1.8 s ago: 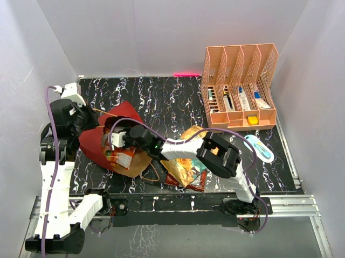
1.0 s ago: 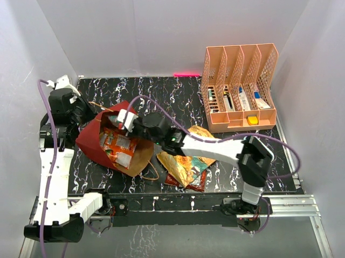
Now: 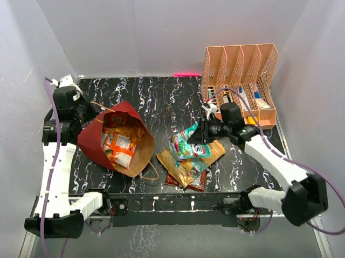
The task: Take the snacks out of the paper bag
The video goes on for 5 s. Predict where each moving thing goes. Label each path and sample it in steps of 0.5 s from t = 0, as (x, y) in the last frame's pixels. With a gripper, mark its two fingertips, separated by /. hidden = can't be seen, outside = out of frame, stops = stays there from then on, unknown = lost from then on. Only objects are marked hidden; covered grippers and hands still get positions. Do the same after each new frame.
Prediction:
teal candy packet: (189, 144) (191, 150) (193, 153) (197, 156) (203, 157) (203, 157) (203, 157) (203, 157) (203, 158) stops
robot's right gripper: (187, 141)/(188, 141) (190, 147)/(190, 148) (191, 152)/(193, 152) (197, 147)/(204, 148) (199, 145)/(208, 145) (204, 132)/(217, 132) (149, 159)/(153, 142) (122, 149)/(129, 136) (111, 142)/(121, 130) (109, 140)/(114, 135) (113, 139)/(113, 139)

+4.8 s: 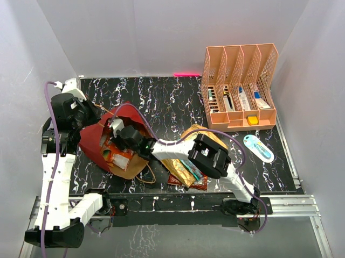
orange and white snack packet: (118, 154) (123, 147) (129, 140) (140, 136) (160, 140) (181, 144) (196, 149) (193, 152) stops
robot's left gripper: (100, 110)/(100, 110) (97, 111)/(97, 111) (97, 111)/(97, 111) (97, 111)/(97, 111) (97, 112)/(97, 112) (96, 112)/(96, 112) (96, 112)/(96, 112) (96, 113)/(96, 113) (96, 113)/(96, 113) (95, 114)/(95, 114) (93, 116)/(93, 116)
robot's right gripper: (111, 139)/(112, 139) (115, 136)/(115, 136) (119, 129)/(119, 128) (147, 119)/(147, 119) (188, 129)/(188, 129) (198, 130)/(198, 130) (194, 133)/(194, 133) (187, 138)/(188, 138) (184, 139)/(185, 139) (184, 129)/(193, 126) (145, 166)/(146, 150)

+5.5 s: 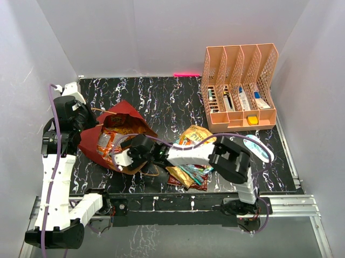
orange and white snack packet: (192, 153) (192, 153) (192, 154) (192, 154) (192, 154) (192, 154) (193, 154) (195, 156) (196, 157) (199, 159) (199, 160)
orange Kettle chips bag: (125, 139) (123, 139) (121, 138) (116, 142) (121, 144) (136, 145) (156, 145) (170, 145) (184, 146) (188, 146) (190, 147)
robot's left gripper: (95, 116)/(95, 116) (96, 116)/(96, 116) (96, 115)/(96, 115) (94, 115)/(94, 115) (88, 112)/(88, 112) stops
robot's right gripper: (133, 154)/(129, 141) (132, 143)/(129, 131) (128, 135)/(128, 133) (123, 132)/(123, 131) (121, 129)/(121, 129) (132, 128)/(132, 128) (168, 130)/(169, 130) (184, 125)/(185, 125) (197, 136)/(198, 136) (205, 148)/(205, 148) (202, 148)/(206, 145)

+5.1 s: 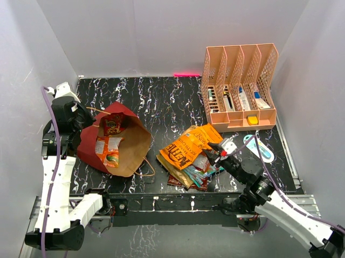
orange and white snack packet: (108, 152) (108, 152) (108, 152) (108, 152) (108, 152) (109, 152) (109, 151) (109, 150) (110, 149) (113, 148) (137, 141)
red snack packet: (113, 124) (113, 124) (113, 124) (113, 124) (113, 124) (113, 125) (112, 126) (111, 126) (110, 127) (107, 128) (106, 126)
robot's left gripper: (89, 114)/(89, 114) (89, 113)/(89, 113) (89, 113)/(89, 113) (92, 113)/(92, 113) (90, 115)/(90, 115) (94, 116)/(94, 116) (96, 115)/(96, 115) (97, 116)/(97, 116) (93, 121)/(93, 121) (82, 128)/(82, 128) (82, 131)/(82, 131)
robot's right gripper: (202, 148)/(207, 144) (194, 144)/(202, 137) (198, 150)/(203, 148) (192, 143)/(198, 138) (145, 164)/(149, 153) (110, 153)/(120, 146) (108, 154)/(120, 150) (106, 151)/(114, 149) (108, 148)/(108, 148) (115, 146)/(115, 146) (140, 138)/(140, 138)

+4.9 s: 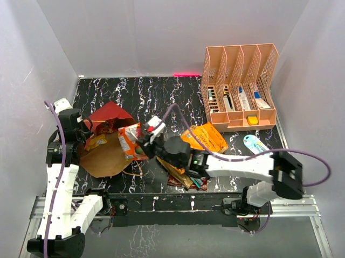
orange and white snack packet: (133, 142) (165, 136) (193, 137) (195, 141) (198, 145) stops
small yellow candy packet: (96, 142) (98, 142) (99, 141) (99, 142) (100, 143) (100, 144) (100, 144) (100, 144) (100, 145) stops
robot's left gripper: (81, 130)/(81, 130) (84, 128)/(84, 128) (94, 119)/(94, 119) (96, 110)/(96, 110) (97, 109)/(97, 109) (97, 108)/(97, 108) (96, 108)/(96, 108) (97, 109)/(97, 109) (97, 113)/(97, 113) (98, 115)/(98, 115) (100, 115)/(100, 115)
robot's right gripper: (136, 140)/(136, 140) (173, 131)/(174, 131) (193, 131)/(194, 131) (202, 135)/(202, 135) (206, 146)/(206, 146) (206, 144)/(217, 146) (199, 123)/(212, 121) (133, 153)/(145, 139) (124, 162)/(126, 143) (115, 144)/(110, 128) (121, 133)/(114, 121)

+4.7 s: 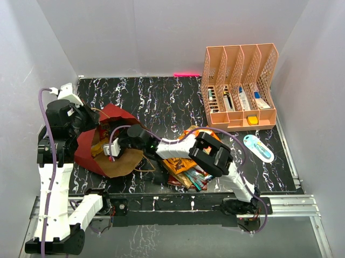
red snack packet: (107, 130) (108, 131) hidden hidden (109, 137) (113, 139) (141, 147) (179, 146) (192, 143) stops
robot's right gripper: (112, 139)/(108, 124) (122, 127)/(114, 116) (112, 126)/(105, 115) (107, 122)/(106, 121) (113, 126)/(112, 125) (117, 130)/(117, 129) (145, 143)/(145, 143) (189, 140)/(189, 139) (200, 141)/(201, 141) (199, 144)/(199, 144) (199, 150)/(203, 143)

